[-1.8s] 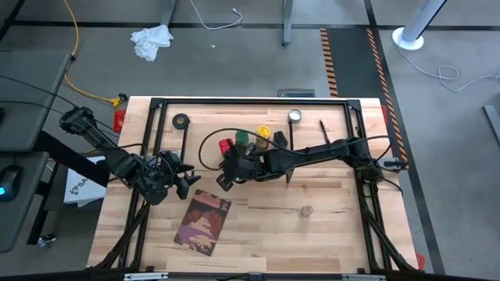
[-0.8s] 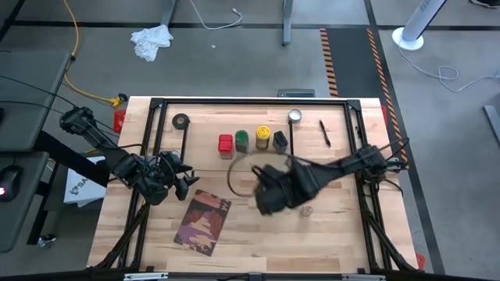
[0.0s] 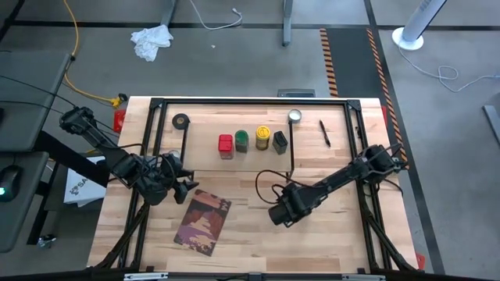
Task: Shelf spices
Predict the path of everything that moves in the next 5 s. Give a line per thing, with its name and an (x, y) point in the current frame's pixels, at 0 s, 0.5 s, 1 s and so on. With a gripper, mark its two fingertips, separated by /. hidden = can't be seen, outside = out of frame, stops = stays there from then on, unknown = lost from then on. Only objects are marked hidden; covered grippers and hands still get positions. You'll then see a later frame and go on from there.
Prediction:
robot's left gripper: (193, 174)/(198, 183) (193, 175)/(199, 184) (193, 175)/(198, 184) (191, 160)/(195, 169) (191, 162)/(195, 172) (191, 162)/(195, 173) (191, 165)/(194, 176) (190, 163)/(194, 174) (192, 160)/(195, 170) (188, 154)/(193, 165) (189, 156)/(195, 167)
robot's right gripper: (301, 213)/(311, 205) (301, 219)/(311, 212) (290, 219)/(297, 213) (252, 170)/(260, 165) (259, 160)/(267, 154) (254, 157)/(264, 148) (264, 148)/(274, 140) (281, 156)/(281, 156) (266, 156)/(266, 156) (248, 162)/(248, 162) (234, 160)/(234, 160)

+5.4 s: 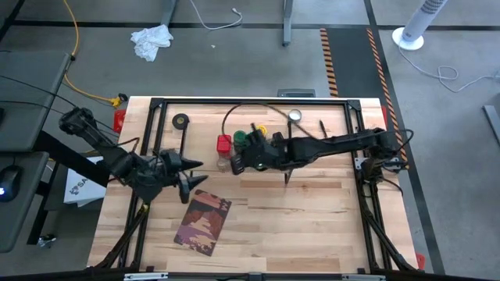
small clear glass shaker: (223, 164) hidden hidden (219, 162) (217, 160) (216, 159) (206, 153) (204, 152) stops
robot's left gripper: (202, 163)/(207, 175) (233, 167)/(236, 178) (235, 173)/(235, 173) (225, 170)/(225, 170) (223, 172)/(223, 172) (226, 161)/(226, 161) (211, 157)/(211, 157) (198, 159)/(198, 159) (200, 159)/(200, 159) (203, 155)/(203, 155) (177, 138)/(177, 138)
robot's right gripper: (236, 153)/(236, 153) (263, 137)/(263, 137) (263, 137)/(263, 137) (263, 137)/(263, 137) (263, 138)/(263, 138) (263, 138)/(263, 138) (263, 138)/(263, 138) (263, 138)/(263, 138) (263, 138)/(263, 138) (263, 140)/(263, 140) (293, 141)/(293, 141)

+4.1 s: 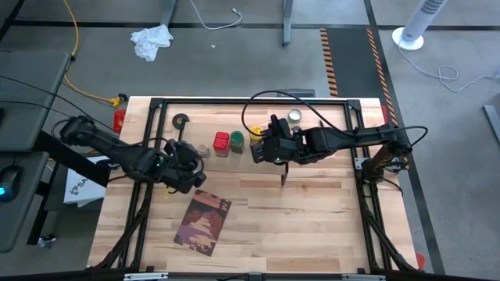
small clear glass shaker: (204, 152) (205, 151) (206, 149) (207, 148) (213, 150) (218, 149) (220, 149) stops
wooden shelf with black frame: (233, 149) (233, 149) (233, 149) (234, 150) (241, 151) (246, 150) stops
red-lidded spice container: (222, 144) (222, 144) (222, 144) (223, 145) (229, 147) (235, 146) (237, 145) stops
green-lidded spice jar: (237, 142) (237, 142) (237, 142) (238, 142) (245, 143) (251, 142) stops
yellow-lidded spice jar: (256, 138) (256, 138) (256, 138) (257, 138) (264, 139) (270, 138) stops
black spice container: hidden hidden hidden (276, 144) (283, 144) (289, 143) (291, 143) stops
robot's left gripper: (201, 157)/(201, 157) (200, 157)/(200, 157) (175, 139)/(175, 139) (176, 155)/(176, 155) (185, 160)/(185, 160) (192, 156)/(192, 156) (189, 148)/(189, 148) (186, 170)/(186, 170) (190, 174)/(190, 174) (195, 164)/(195, 164) (197, 164)/(197, 164)
robot's right gripper: (263, 138)/(263, 138) (267, 142)/(267, 142) (299, 141)/(299, 141) (319, 138)/(319, 138) (309, 154)/(309, 154) (313, 148)/(313, 148) (307, 140)/(307, 140) (293, 132)/(293, 132) (294, 151)/(294, 151) (300, 147)/(300, 147) (299, 152)/(299, 152)

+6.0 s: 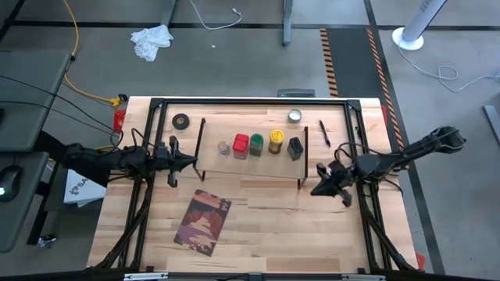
small clear glass shaker: (224, 148) (223, 151) (222, 151) (223, 143) (223, 141) (223, 141) (223, 141) (223, 141) (223, 135) (223, 130) (223, 130)
wooden shelf with black frame: (252, 151) (250, 152) (249, 151) (249, 141) (250, 140) (250, 140) (250, 140) (251, 140) (251, 134) (251, 130) (251, 130)
red-lidded spice container: (241, 147) (239, 147) (238, 145) (239, 137) (240, 135) (240, 135) (240, 135) (241, 134) (240, 129) (240, 125) (240, 125)
green-lidded spice jar: (256, 144) (255, 144) (254, 141) (254, 132) (255, 130) (255, 130) (255, 130) (255, 130) (255, 125) stops
yellow-lidded spice jar: (276, 142) (274, 139) (272, 135) (271, 126) (271, 123) (271, 122) (271, 122) (271, 122) (272, 118) stops
black spice container: (295, 148) (293, 144) (291, 138) (291, 129) (290, 125) (290, 123) stops
robot's left gripper: (198, 161)/(198, 161) (198, 168)/(198, 168) (197, 171)/(197, 171) (197, 160)/(197, 160) (198, 173)/(198, 173) (199, 164)/(199, 164) (197, 179)/(197, 179) (203, 171)/(203, 171) (203, 159)/(203, 159) (202, 170)/(202, 170) (201, 175)/(201, 175)
robot's right gripper: (311, 194)/(311, 194) (303, 181)/(303, 181) (301, 170)/(301, 170) (301, 160)/(301, 160) (301, 154)/(301, 154) (302, 152)/(302, 152) (301, 153)/(301, 153) (302, 151)/(302, 151) (301, 153)/(301, 153) (301, 158)/(301, 158) (302, 160)/(302, 160)

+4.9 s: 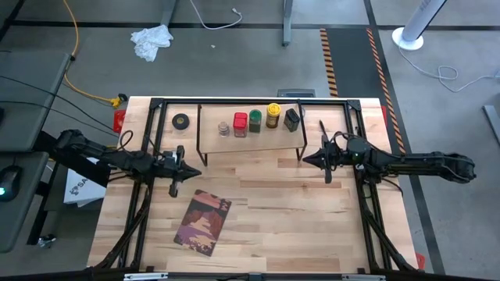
robot's left gripper: (201, 174)/(201, 174) (201, 176)/(201, 176) (196, 169)/(196, 169) (196, 160)/(196, 160) (196, 155)/(196, 155) stops
robot's right gripper: (302, 160)/(302, 160) (302, 159)/(302, 159) (307, 157)/(307, 157) (315, 153)/(315, 153) (315, 160)/(315, 160) stops

